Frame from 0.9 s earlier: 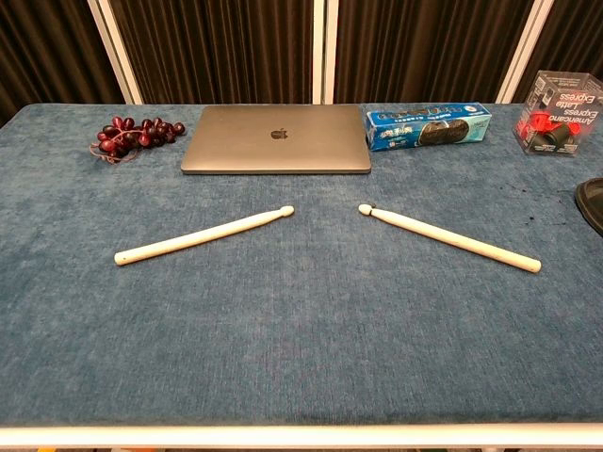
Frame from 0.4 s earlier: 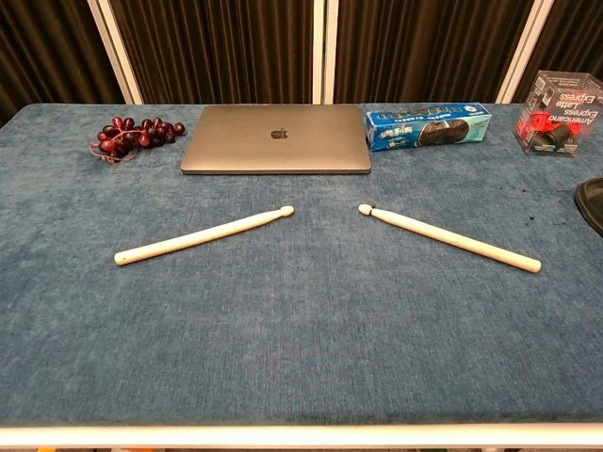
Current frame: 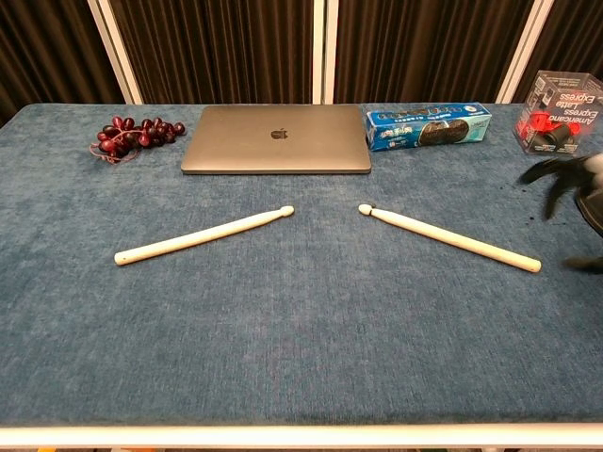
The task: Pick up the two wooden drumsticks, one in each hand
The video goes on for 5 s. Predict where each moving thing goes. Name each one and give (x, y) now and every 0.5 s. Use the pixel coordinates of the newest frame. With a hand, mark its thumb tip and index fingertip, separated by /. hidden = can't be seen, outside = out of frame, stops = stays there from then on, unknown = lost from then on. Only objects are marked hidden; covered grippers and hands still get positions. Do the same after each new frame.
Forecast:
wooden drumstick with dark neck ring: (450, 238) (450, 238) (450, 236) (448, 234) (445, 224) (449, 170) (475, 71) (496, 80) (497, 94) (494, 101) (499, 104)
left robot hand: outside outside outside outside outside outside (82, 232)/(103, 187) (150, 251)/(164, 221) (156, 261)/(166, 239) (154, 262)/(162, 244) (154, 259)/(160, 241)
right robot hand: (564, 263)/(519, 181) (508, 257)/(484, 218) (496, 259)/(481, 237) (492, 257)/(480, 240) (489, 245)/(476, 228) (500, 195)/(485, 174) (534, 101)/(519, 75) (553, 107)/(537, 84) (553, 120)/(537, 99) (551, 126)/(534, 106) (555, 131)/(541, 111)

